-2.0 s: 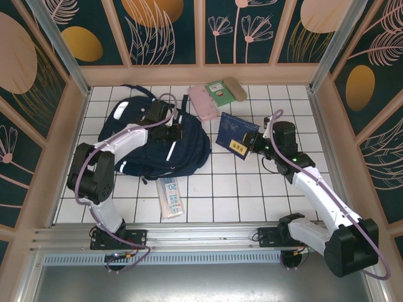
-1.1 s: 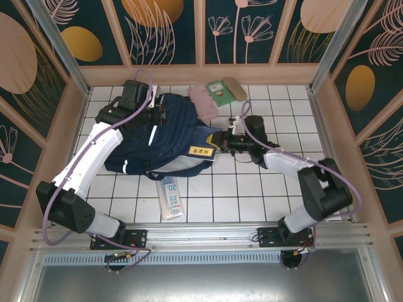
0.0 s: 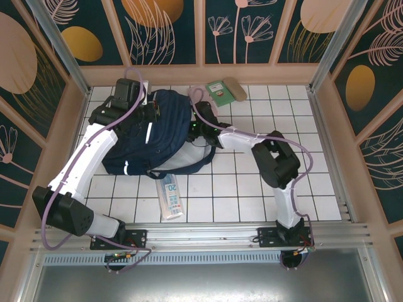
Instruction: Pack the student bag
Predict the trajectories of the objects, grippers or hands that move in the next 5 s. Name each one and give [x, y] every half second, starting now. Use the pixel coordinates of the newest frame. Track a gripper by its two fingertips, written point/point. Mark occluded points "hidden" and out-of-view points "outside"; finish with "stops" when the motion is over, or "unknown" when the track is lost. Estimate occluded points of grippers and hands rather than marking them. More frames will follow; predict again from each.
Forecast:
navy backpack: [156, 135] [157, 137] [156, 139] [149, 137] [139, 132] [133, 128] [132, 132] stops
green notebook: [220, 93] [220, 93] [220, 93] [219, 93] [216, 94] [211, 94] stops
pink pencil case: [203, 103] [203, 103] [203, 103] [203, 103] [200, 103] [193, 103] [188, 103] stops
left gripper: [158, 110]/[158, 113] [166, 117]/[166, 120] [171, 122]/[171, 125] [159, 117]/[160, 120] [152, 110]/[153, 113] [149, 93]/[151, 98] [162, 82]/[165, 90] [195, 86]/[197, 94] [207, 89]/[209, 97] [214, 92]/[216, 101] [218, 95]/[219, 104]
right gripper: [185, 127]/[187, 138] [205, 108]/[207, 116] [222, 91]/[225, 98] [221, 92]/[224, 98] [220, 93]/[223, 99] [217, 96]/[220, 102] [215, 104]/[219, 111] [217, 116]/[224, 124] [227, 117]/[234, 126] [238, 115]/[244, 125] [242, 108]/[247, 118]

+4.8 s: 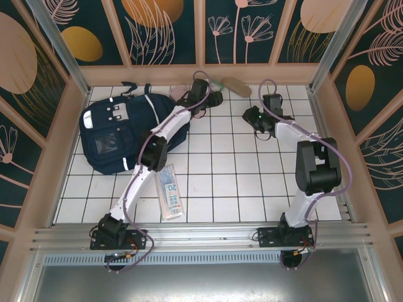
green notebook: [210, 93] [210, 93] [208, 93] [210, 96] [215, 106] [215, 129] [212, 140] [209, 142] [205, 147] stops
left gripper: [219, 94]/[220, 103] [217, 96]/[218, 105] [184, 93]/[187, 104] [182, 104]/[185, 115] [180, 109]/[184, 121] [183, 113]/[187, 124] [191, 129]/[182, 145] [195, 137]/[179, 157] [196, 136]/[180, 157] [196, 137]/[179, 158] [193, 140]/[177, 159]
right gripper: [244, 114]/[250, 124] [237, 99]/[243, 109] [208, 91]/[214, 99] [209, 95]/[214, 102] [212, 103]/[217, 110] [219, 110]/[226, 118] [219, 115]/[229, 125] [216, 124]/[226, 133] [215, 132]/[221, 141] [215, 139]/[220, 146] [218, 141]/[222, 147]

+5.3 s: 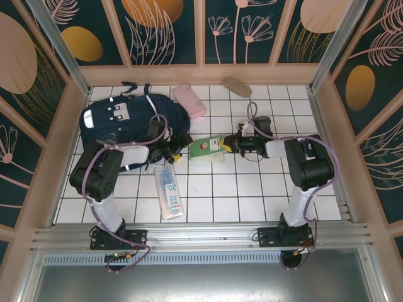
green notebook: [207, 148] [208, 149] [208, 149] [202, 132] [197, 125] [194, 133] [195, 153] [197, 164] [199, 163] [200, 151] [236, 112]
left gripper: [191, 142]/[176, 160] [195, 145]/[191, 150] [195, 138]/[191, 143] [189, 121]/[186, 127] [185, 114]/[184, 120] [184, 126]/[184, 132] [181, 153]/[183, 161] [179, 165]/[180, 174] [179, 161]/[180, 174] [176, 138]/[185, 169] [154, 99]/[171, 105]
right gripper: [220, 142]/[224, 148] [222, 145]/[225, 150] [222, 136]/[230, 150] [216, 136]/[224, 151] [216, 132]/[227, 145] [220, 137]/[223, 153] [221, 145]/[203, 170] [216, 142]/[204, 170] [208, 150]/[203, 170] [209, 155]/[206, 162] [235, 126]/[240, 127]

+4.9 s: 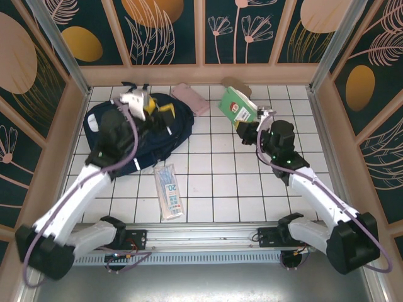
navy backpack: [136, 131] [136, 131] [136, 131] [137, 130] [155, 127] [163, 129] [162, 128] [159, 127] [155, 130] stops
green notebook: [238, 108] [230, 131] [229, 133] [232, 131] [209, 126] [188, 131] hidden [173, 135] hidden hidden hidden
left gripper: [153, 99]/[172, 106] [157, 98]/[167, 104] [159, 100]/[168, 105] [161, 99]/[163, 103] [161, 96]/[162, 99] [163, 99]/[164, 102] [160, 97]/[161, 100] [154, 96]/[155, 99] [151, 99]/[152, 103] stops
right gripper: [236, 123]/[241, 123] [231, 138]/[234, 141] [230, 139]/[233, 142] [232, 137]/[235, 140] [213, 128]/[215, 132] [190, 127]/[191, 132] [185, 121]/[187, 130] [202, 109]/[205, 123] [230, 89]/[234, 100] [244, 79]/[250, 87] [237, 85]/[244, 89]

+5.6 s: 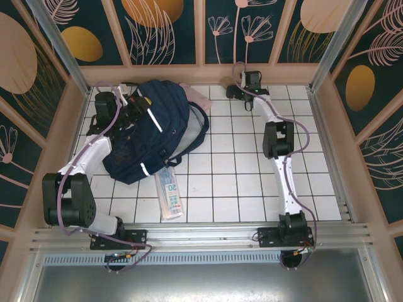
navy backpack: [152, 131] [152, 131] [152, 130] [151, 129] [148, 130] [141, 130] [140, 130] [141, 130] [128, 131] [116, 131] [113, 132]
pink pencil case: [193, 99] [193, 99] [193, 99] [192, 99] [192, 99] [192, 99] [192, 99] [192, 99] [190, 99] [188, 99] [185, 101]
tan glasses case: [233, 87] [230, 91] [225, 92] [209, 104] [182, 123] [166, 128] [170, 132] [177, 133] [166, 126] [155, 118] [153, 117]
left gripper: [149, 101]/[150, 104] [149, 100]/[150, 103] [149, 98]/[151, 101] [150, 95]/[151, 98] [147, 96]/[148, 99] [143, 97]/[144, 100] [142, 98]/[143, 101] [140, 98]/[142, 101] [130, 98]/[131, 102] [120, 99]/[121, 102] [120, 100]/[121, 103]
right gripper: [227, 92]/[237, 91] [226, 96]/[236, 94] [223, 99]/[233, 97] [207, 113]/[217, 109] [178, 132]/[188, 128] [161, 138]/[171, 133] [170, 129]/[180, 124] [187, 113]/[196, 110] [186, 110]/[196, 107] [185, 108]/[196, 104] [181, 111]/[191, 108]

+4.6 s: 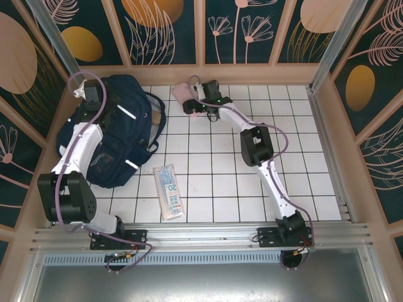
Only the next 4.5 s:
navy backpack: [113, 131] [113, 132] [114, 133] [138, 123] [174, 117] [195, 118] [194, 121] [189, 123] stops
pink pencil case: [188, 99] [184, 101] [192, 108] [222, 121] [253, 127] [268, 126] [257, 128] [229, 137] [217, 130] hidden
tan glasses case: [153, 117] [153, 117] hidden hidden hidden hidden [217, 147] stops
left gripper: [118, 99]/[119, 103] [121, 100]/[122, 103] [127, 97]/[128, 100] [161, 90]/[162, 93] [201, 99]/[201, 102] [215, 110]/[214, 113] [205, 106]/[204, 109] [196, 99]/[196, 103] [193, 97]/[193, 100] [194, 93]/[194, 96]
right gripper: [184, 108]/[196, 103] [181, 112]/[190, 109] [188, 120]/[197, 117] [213, 133]/[222, 130] [239, 139]/[248, 139] [250, 140]/[259, 141] [242, 145]/[250, 145] [222, 157]/[231, 154] [215, 144]/[223, 140] [210, 134]/[218, 127]

